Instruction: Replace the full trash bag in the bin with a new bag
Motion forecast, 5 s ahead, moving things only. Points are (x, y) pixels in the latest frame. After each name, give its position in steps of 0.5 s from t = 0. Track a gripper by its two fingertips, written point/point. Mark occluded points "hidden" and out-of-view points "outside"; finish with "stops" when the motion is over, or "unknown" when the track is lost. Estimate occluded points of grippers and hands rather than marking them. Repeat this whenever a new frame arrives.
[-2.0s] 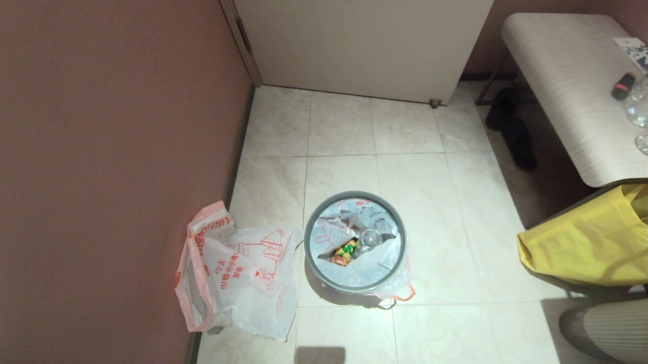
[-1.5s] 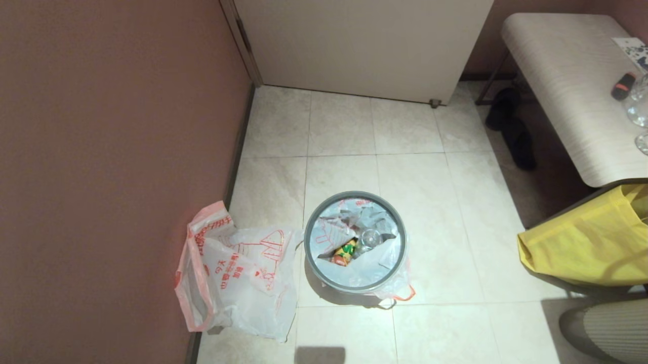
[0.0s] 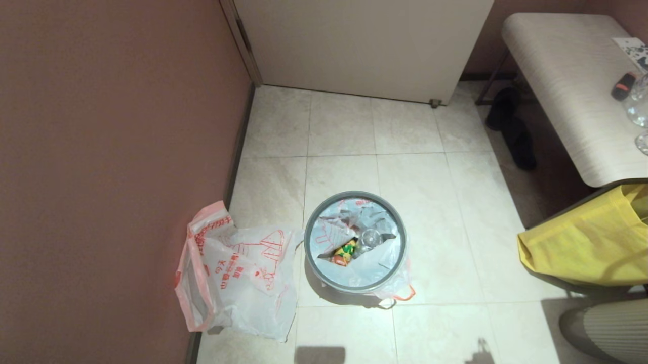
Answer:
robot's right gripper: outside outside (538, 211)/(540, 211) (476, 239)/(481, 238) (424, 248)/(454, 236) (391, 246)/(426, 230) (392, 240)/(410, 232) (404, 234)/(405, 234) (405, 234)/(406, 234) (395, 240)/(413, 231) (395, 240)/(407, 235)

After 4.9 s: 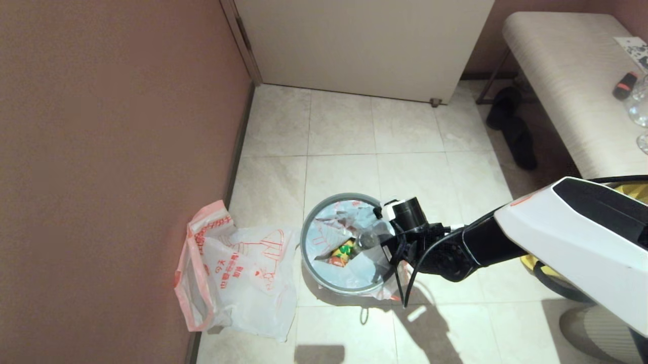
gray plastic bin ring: (351, 244) (352, 251) (354, 255) (357, 256) (359, 257) (359, 257) (359, 257) (370, 257) (380, 257) (396, 255) (483, 235)
black round trash bin: (352, 247) (353, 254) (355, 257) (357, 258) (359, 259) (359, 259) (359, 259) (362, 261) (364, 263) stops
full white and red trash bag: (356, 250) (358, 255) (360, 258) (362, 259) (364, 260) (364, 260) (364, 260) (367, 262) (369, 263) stops
robot's right gripper: (391, 241)/(411, 232) (400, 238)/(403, 237) (401, 229)/(404, 228) (412, 234)/(413, 233) (427, 241)/(428, 240) (404, 246)/(426, 239) (405, 245)/(423, 239) (412, 240)/(415, 239) (410, 231)/(413, 230) (446, 228)/(449, 227) (544, 214)/(549, 214)

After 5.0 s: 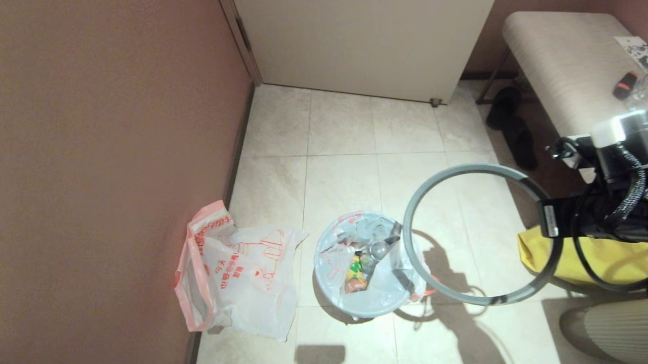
gray plastic bin ring: (483, 235) (487, 238) (492, 242) (480, 254) (469, 266) stops
robot's right gripper: (544, 214)/(549, 214) (569, 228)/(573, 228) (538, 240)/(540, 241) (524, 264)/(547, 267) (532, 259)/(571, 265) (557, 281)/(609, 283) (550, 276)/(552, 277) (491, 258)/(491, 258) (453, 271)/(456, 271) (445, 278)/(470, 278) (432, 277)/(464, 275)

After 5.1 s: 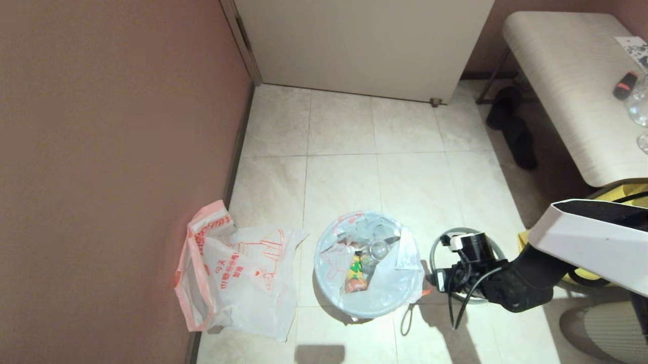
robot's right gripper: (429, 277)/(462, 274) (426, 279)/(462, 275) (422, 282)/(456, 276) (424, 276)/(457, 265) (432, 286)/(464, 272) (431, 286)/(464, 276) (430, 292)/(468, 288) (436, 277)/(473, 279) (445, 259)/(479, 266) (430, 278)/(464, 281) (429, 289)/(464, 288)

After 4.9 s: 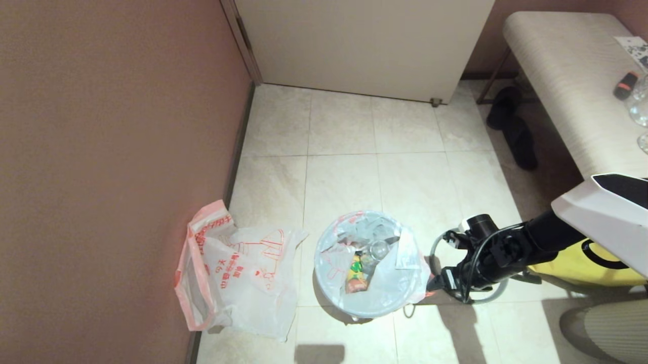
black round trash bin: (367, 265) (367, 265) (367, 265) (368, 265) (378, 270) (386, 273) (401, 272) (435, 259) (393, 259) (403, 274) (427, 282)
full white and red trash bag: (372, 265) (372, 265) (372, 265) (372, 265) (380, 270) (388, 273) (405, 271) (437, 256) (399, 253) (403, 272) (426, 281)
robot's right gripper: (430, 289)/(464, 288) (429, 288)/(463, 287) (427, 297)/(463, 291) (429, 293)/(464, 286) (443, 286)/(457, 284) (461, 275)/(462, 275) (468, 247)/(469, 247) (473, 223)/(474, 223) (459, 227)/(460, 227) (419, 262)/(420, 261) (418, 273)/(419, 273)

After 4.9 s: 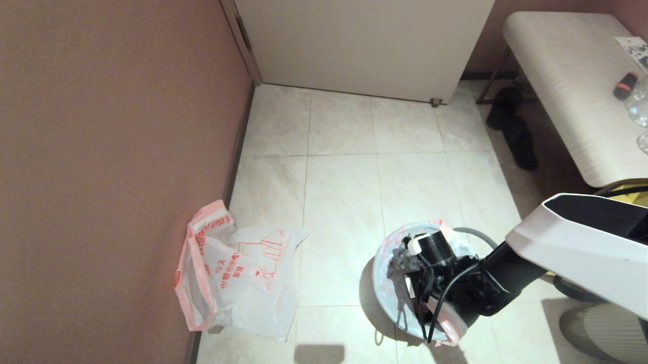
full white and red trash bag: (427, 282) (421, 276) (415, 270) (415, 256) (427, 225) (473, 169) (520, 110) (514, 113) (480, 153) (479, 175) (501, 186)
robot's right gripper: (419, 275)/(420, 275) (414, 247)/(415, 247) (419, 231)/(420, 231) (431, 211)/(432, 211) (461, 171)/(462, 171) (555, 59)/(556, 59) outside (588, 23)/(590, 23) (527, 130)/(539, 128) (531, 138)/(569, 132) (550, 202)/(611, 206)

